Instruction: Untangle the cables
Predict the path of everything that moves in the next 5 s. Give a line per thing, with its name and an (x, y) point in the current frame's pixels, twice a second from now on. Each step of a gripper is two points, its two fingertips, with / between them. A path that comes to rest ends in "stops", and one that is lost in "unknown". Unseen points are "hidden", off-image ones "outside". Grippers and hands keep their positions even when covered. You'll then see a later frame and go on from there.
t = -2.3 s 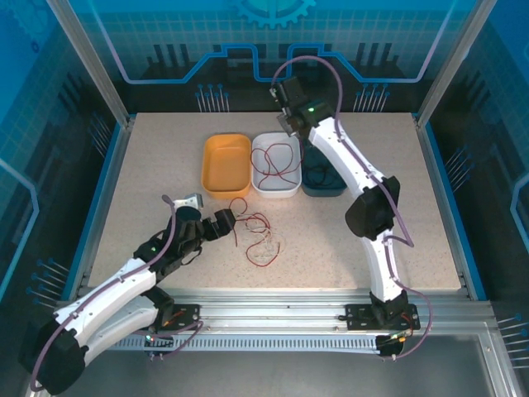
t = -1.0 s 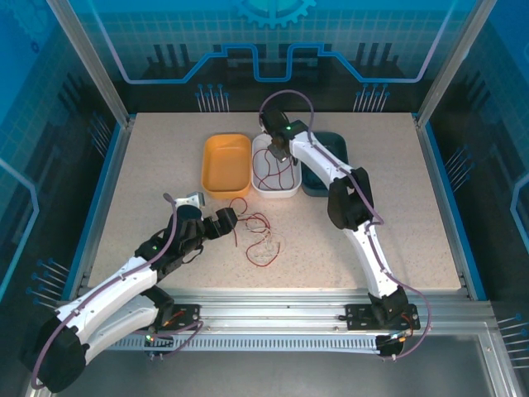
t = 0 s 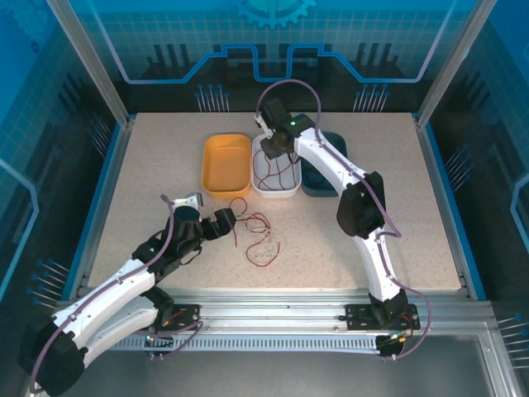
robot's right gripper: (270, 150)/(280, 144) (261, 180)/(270, 175) (258, 181)/(265, 177) (262, 185)/(267, 182) (263, 180)/(269, 177) (273, 183)/(286, 178) (268, 218)/(278, 215) (263, 220)/(271, 217) (264, 218)/(271, 215) (272, 217)/(279, 213) (266, 216)/(270, 213)

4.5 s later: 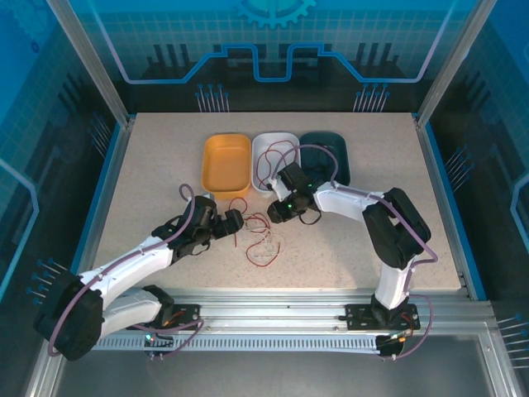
red cable: (261, 240) (261, 240) (261, 240) (263, 238) (265, 231) (268, 210) (270, 193) (269, 185) (267, 184) (267, 181) (269, 168)
thin white cable: (263, 236) (263, 236) (263, 236) (263, 235) (264, 233) (267, 224) (270, 215) stops
robot's left gripper: (213, 228)/(238, 219) (213, 229)/(238, 220) (213, 229)/(238, 220) (213, 229)/(238, 219) (213, 229)/(238, 219) (217, 228)/(241, 218) (218, 224)/(242, 215) (236, 212)/(251, 213) (251, 215)/(262, 220) (261, 214)/(261, 214) (251, 221)/(251, 221)
robot's right gripper: (272, 216)/(279, 213) (266, 216)/(270, 213) (268, 217)/(273, 214) (265, 221)/(267, 218) (269, 210)/(269, 210) (271, 192)/(271, 192) (278, 173)/(278, 173) (280, 168)/(280, 168) (276, 168)/(276, 168) (277, 168)/(277, 168) (297, 146)/(297, 146)

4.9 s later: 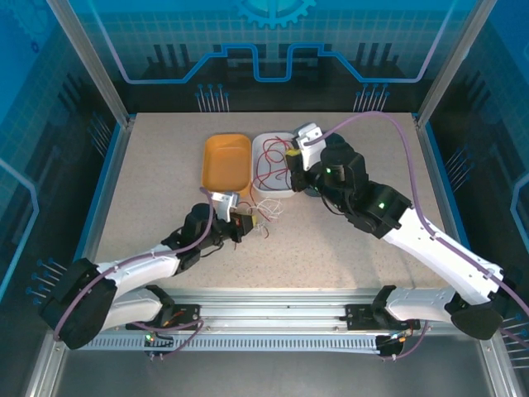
red cable: (269, 170) (272, 161) (276, 152) (277, 150) (276, 155) (275, 160) (274, 164) stops
thin white cable: (266, 213) (268, 219) (269, 226) stops
robot's left gripper: (255, 218)/(255, 218) (247, 222)/(247, 222) (244, 223)/(251, 224) (234, 220)/(253, 222) (221, 219)/(243, 220) (216, 220)/(239, 219) (214, 222)/(237, 219) (212, 224)/(236, 221) (211, 225)/(235, 221) (210, 222)/(237, 218) (219, 230)/(234, 229)
robot's right gripper: (290, 152)/(290, 152) (318, 131)/(318, 131) (302, 114)/(302, 114) (287, 113)/(287, 113) (284, 127)/(284, 127) (281, 138)/(281, 138) (280, 154)/(280, 153) (276, 159)/(284, 157) (278, 151)/(291, 148) (282, 156)/(310, 150) (301, 164)/(332, 163)

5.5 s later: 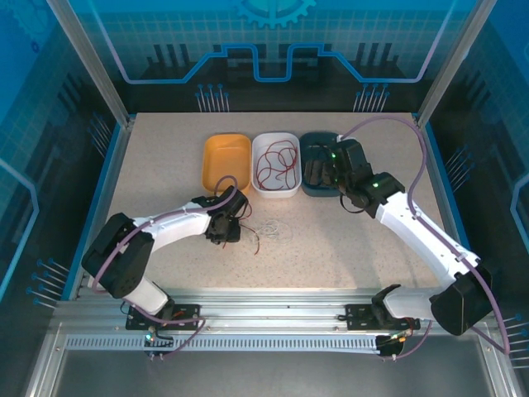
red cable: (243, 224) (242, 223) (245, 225) (245, 223) (246, 221) (244, 215) (241, 203) (232, 190) (226, 189) (230, 185) (231, 177)
thin white cable: (269, 229) (269, 229) (269, 229) (268, 229) (267, 229) (265, 229) (262, 229) (258, 229) (254, 229) stops
robot's left gripper: (224, 236)/(233, 237) (225, 238)/(228, 238) (233, 239)/(233, 239) (233, 232)/(233, 232) (235, 225)/(235, 225) (238, 219)/(238, 219) (232, 206)/(232, 206) (217, 195)/(217, 195) (211, 193)/(211, 193) (217, 187)/(217, 187) (219, 186)/(219, 186)
robot's right gripper: (314, 168)/(345, 171) (318, 169)/(350, 172) (316, 170)/(347, 173) (296, 183)/(326, 180) (272, 204)/(301, 198) (274, 202)/(302, 198) (265, 205)/(292, 201) (261, 204)/(287, 200) (262, 203)/(288, 199) (249, 207)/(268, 196) (238, 198)/(253, 187)

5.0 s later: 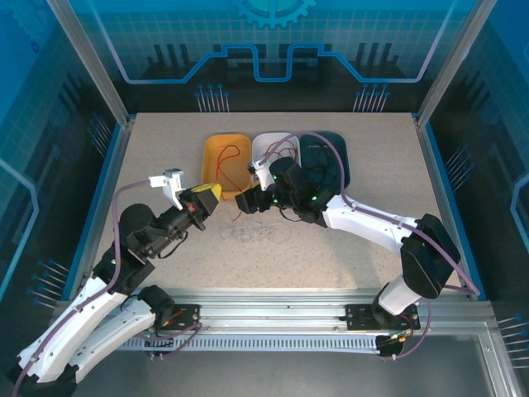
red cable: (231, 177) (241, 158) (252, 156) (263, 159) (272, 162) (273, 164) stops
robot's left gripper: (219, 186)/(219, 186) (233, 161)/(233, 161) (262, 141)/(262, 141) (268, 142)/(268, 142) (270, 158)/(270, 158) (274, 170)/(274, 170) (268, 175)/(275, 178) (257, 162)/(281, 170) (225, 180)/(255, 184) (190, 210)/(220, 205) (183, 221)/(211, 210)
robot's right gripper: (238, 198)/(253, 187) (251, 198)/(275, 184) (289, 188)/(319, 184) (308, 186)/(339, 187) (312, 185)/(344, 186) (319, 189)/(351, 191) (322, 187)/(354, 189) (323, 187)/(356, 190) (321, 190)/(353, 193) (307, 195)/(338, 196) (277, 203)/(305, 200)

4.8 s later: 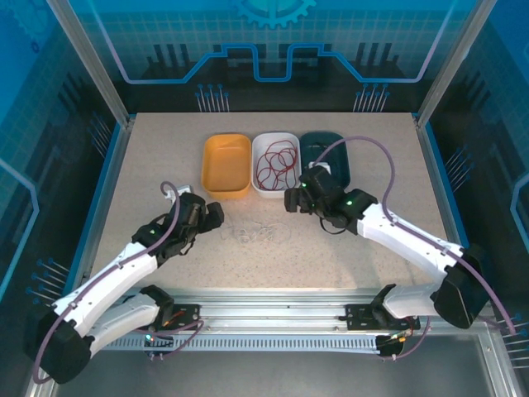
thin white cable: (253, 230) (253, 230) (253, 230) (253, 230) (257, 225) (261, 220) (264, 217) (263, 214) (262, 209) stops
robot's left gripper: (186, 219)/(215, 210) (180, 229)/(206, 214) (184, 233)/(208, 217) (186, 233)/(209, 216) (190, 232)/(213, 216) (202, 221)/(225, 209) (227, 222)/(243, 221) (228, 222)/(245, 222) (238, 209)/(248, 211) (244, 206)/(253, 211) (252, 214)/(254, 215)
robot's right gripper: (292, 197)/(322, 196) (253, 213)/(274, 206) (243, 230)/(255, 224) (240, 227)/(245, 225) (241, 207)/(241, 207) (265, 188)/(266, 188) (270, 188)/(271, 188) (270, 186)/(271, 186) (268, 175)/(270, 175) stops

